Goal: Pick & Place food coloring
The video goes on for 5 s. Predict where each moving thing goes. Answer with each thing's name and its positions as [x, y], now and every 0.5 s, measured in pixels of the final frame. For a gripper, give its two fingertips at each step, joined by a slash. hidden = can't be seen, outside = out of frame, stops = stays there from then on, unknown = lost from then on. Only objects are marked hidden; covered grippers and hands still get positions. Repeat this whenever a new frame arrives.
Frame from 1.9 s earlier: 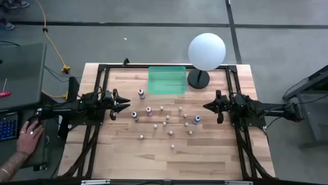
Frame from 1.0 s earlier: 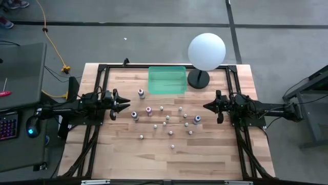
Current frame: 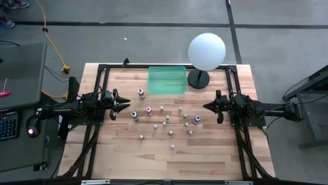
robot's right gripper: [203, 106]/[203, 106] [203, 106]/[203, 106] [203, 106]/[203, 106] [203, 104]/[203, 104] [205, 103]/[205, 103] [214, 98]/[214, 98] [209, 109]/[209, 109] [206, 113]/[206, 112] [202, 118]/[201, 112] [198, 121]/[198, 114] [198, 123]/[196, 116]

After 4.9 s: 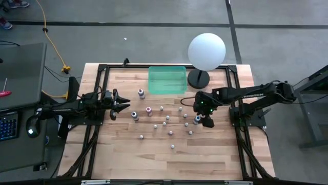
blue food coloring bottle: [196, 120] [196, 120] [196, 120] [196, 120] [195, 117] [192, 112] [189, 106] [177, 100] [162, 91] [155, 83] [154, 81]
robot's right gripper: [198, 123]/[196, 116] [198, 123]/[196, 114] [196, 122]/[195, 115] [196, 122]/[196, 116] [195, 121]/[195, 116] [193, 118]/[193, 115] [189, 108]/[190, 104] [179, 100]/[181, 96] [158, 93]/[160, 89] [153, 82]/[155, 78] [154, 82]/[156, 79]

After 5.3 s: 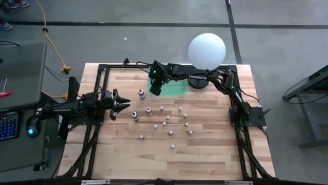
robot's right gripper: [152, 84]/[154, 81] [151, 86]/[152, 83] [150, 87]/[151, 84] [149, 88]/[151, 84] [149, 85]/[150, 80] [149, 81]/[149, 76] [148, 98]/[148, 92] [152, 112]/[150, 107] [148, 109]/[147, 104] [149, 112]/[147, 107] [149, 112]/[148, 107]

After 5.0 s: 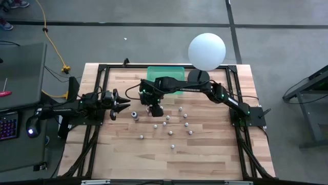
pink food coloring bottle: [149, 111] [149, 111] [149, 111] [149, 111] [149, 111] [149, 111] [149, 109] [148, 100] [149, 82] [151, 68] [152, 68]
robot's right gripper: [149, 112]/[148, 107] [149, 110]/[147, 102] [149, 113]/[147, 105] [149, 113]/[147, 105] [149, 113]/[147, 106] [148, 111]/[147, 107] [148, 109]/[148, 106] [149, 99]/[149, 95] [150, 80]/[151, 77] [153, 67]/[154, 64] [152, 71]/[154, 68]

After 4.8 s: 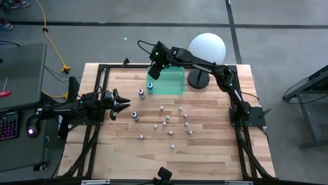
pink food coloring bottle: [153, 67] [150, 70] [150, 74] hidden hidden hidden hidden [150, 83] stops
robot's right gripper: [153, 68]/[155, 65] [151, 72]/[153, 70] [150, 77]/[153, 74] [151, 81]/[153, 79] [149, 82]/[152, 79] [149, 82]/[152, 79] [150, 79]/[153, 76] [153, 76]/[155, 72] [162, 72]/[162, 72] [185, 69]/[185, 69] [220, 67]/[220, 67]

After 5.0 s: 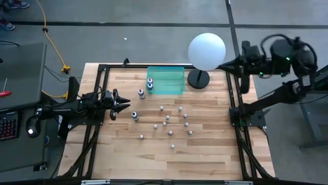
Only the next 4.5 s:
robot's right gripper: [220, 67]/[220, 67] [211, 89]/[211, 89] [219, 97]/[219, 97] [212, 104]/[212, 104] [211, 105]/[211, 105] [209, 105]/[209, 105] [206, 107]/[206, 107] stops

